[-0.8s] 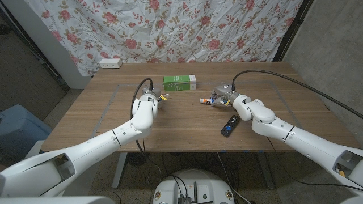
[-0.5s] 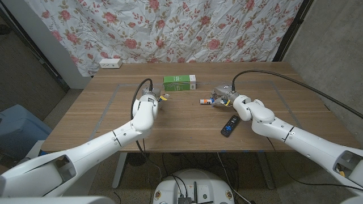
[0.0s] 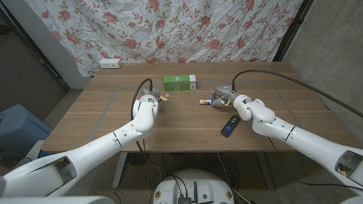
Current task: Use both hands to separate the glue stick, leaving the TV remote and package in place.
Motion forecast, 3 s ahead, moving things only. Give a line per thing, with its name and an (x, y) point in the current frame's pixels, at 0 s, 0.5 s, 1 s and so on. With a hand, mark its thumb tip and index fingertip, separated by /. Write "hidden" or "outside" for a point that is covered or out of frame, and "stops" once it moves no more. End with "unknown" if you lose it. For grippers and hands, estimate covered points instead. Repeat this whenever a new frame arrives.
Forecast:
left robot hand: (169, 96)/(155, 102) (168, 95)/(155, 101) (167, 94)/(155, 100) (162, 91)/(156, 96) (160, 96)/(157, 92) (160, 95)/(156, 88) (158, 90)/(153, 84)
right robot hand: (212, 105)/(211, 100) (211, 106)/(210, 99) (210, 107)/(207, 98) (207, 106)/(206, 95) (205, 103)/(205, 93) (204, 98)/(207, 90) (206, 92)/(210, 85)

